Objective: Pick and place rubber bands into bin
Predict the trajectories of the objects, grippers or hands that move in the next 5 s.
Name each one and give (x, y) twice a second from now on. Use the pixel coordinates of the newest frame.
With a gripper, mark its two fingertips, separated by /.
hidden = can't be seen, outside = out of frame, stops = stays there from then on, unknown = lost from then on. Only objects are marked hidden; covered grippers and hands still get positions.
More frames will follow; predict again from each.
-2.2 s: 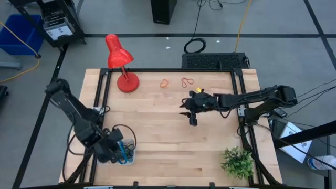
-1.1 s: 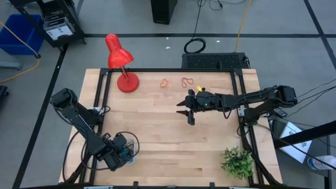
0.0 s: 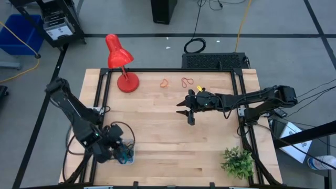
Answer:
robot's left gripper: (122, 140)/(126, 147) (130, 120)/(132, 129) (131, 119)/(131, 128) (127, 116)/(125, 126) (121, 113)/(118, 123) (122, 113)/(119, 122) (127, 110)/(125, 119) stops
robot's right gripper: (176, 110)/(176, 105) (177, 111)/(178, 106) (177, 111)/(177, 105) (177, 111)/(177, 105) (177, 111)/(177, 105) (178, 107)/(179, 102) (184, 90)/(186, 86) (193, 75)/(196, 71) (187, 79)/(189, 75) stops

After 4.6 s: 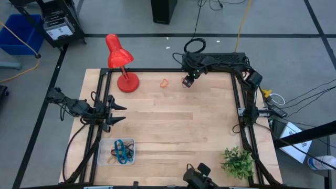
red rubber band: (187, 82) (187, 82) (187, 82) (187, 82) (187, 82) (181, 91) (176, 99) (169, 110) (158, 130) (154, 138) (155, 138)
robot's left gripper: (127, 109)/(126, 118) (127, 109)/(126, 118) (127, 110)/(126, 118) (127, 110)/(126, 118) (127, 109)/(126, 118) (127, 109)/(126, 118) (127, 111)/(126, 119) (132, 117)/(131, 125) (140, 119)/(138, 127) (148, 127)/(146, 134) (158, 134)/(155, 142)
robot's right gripper: (187, 80)/(189, 76) (185, 79)/(187, 76) (185, 82)/(187, 78) (187, 81)/(188, 79) (187, 79)/(187, 79) (185, 67)/(185, 67) (185, 72)/(185, 72) (169, 110)/(169, 110) (160, 131)/(160, 131) (157, 134)/(157, 134) (157, 134)/(157, 134)

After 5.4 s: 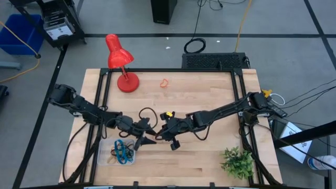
red rubber band: (155, 138) (156, 138) (157, 138) (157, 138) (150, 136) (129, 142) hidden hidden hidden hidden hidden
robot's left gripper: (159, 137)/(156, 144) (158, 138)/(157, 141) (158, 138)/(158, 138) (158, 138)/(158, 138) (150, 135)/(150, 135) (126, 143)/(126, 143) (123, 152)/(124, 152) (124, 153)/(125, 153) (124, 152)/(125, 153) (122, 150)/(126, 156) (124, 144)/(127, 151)
robot's right gripper: (158, 134)/(158, 134) (158, 134)/(158, 134) (159, 134)/(159, 134) (166, 131)/(164, 125) (174, 128)/(172, 121) (178, 125)/(177, 119) (173, 125)/(171, 119) stops

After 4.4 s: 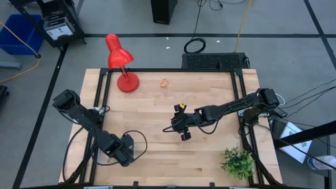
robot's left gripper: (123, 150)/(126, 155) (121, 150)/(125, 156) (128, 125)/(129, 133) (120, 124)/(114, 134) (117, 122)/(111, 131) (125, 121)/(121, 129) (127, 116)/(125, 125) stops
robot's right gripper: (173, 126)/(171, 119) (173, 125)/(171, 119) (174, 125)/(172, 119) (173, 122)/(171, 116) (173, 122)/(172, 115) (171, 125)/(170, 119) (170, 124)/(169, 117) (165, 98)/(166, 93) (172, 76)/(174, 72) (166, 74)/(167, 71) (165, 77)/(167, 74)

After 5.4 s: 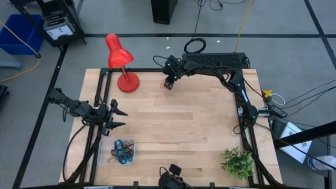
robot's right gripper: (165, 81)/(167, 78) (165, 79)/(167, 77) (165, 80)/(167, 78) (164, 81)/(167, 79) (163, 80)/(166, 79) (164, 74)/(167, 73) (165, 77)/(168, 77) (165, 77)/(168, 76) (163, 74)/(165, 73) (159, 73)/(161, 72) (156, 67)/(158, 64)

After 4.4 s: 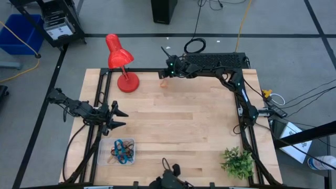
robot's left gripper: (128, 117)/(126, 124) (129, 117)/(126, 124) (129, 117)/(126, 125) (129, 117)/(126, 124) (136, 119)/(133, 128) (152, 104)/(153, 112) (154, 101)/(155, 109) (166, 90)/(168, 97) (169, 81)/(172, 87) (162, 82)/(167, 87) (165, 84)/(168, 87)
robot's right gripper: (160, 72)/(163, 72) (157, 70)/(160, 69) (157, 54)/(159, 49) (183, 41)/(183, 36) (182, 80)/(182, 74) (191, 91)/(190, 85) (207, 106)/(205, 100) (215, 109)/(213, 103) (214, 110)/(213, 105) (214, 109)/(213, 104) (213, 105)/(212, 100)

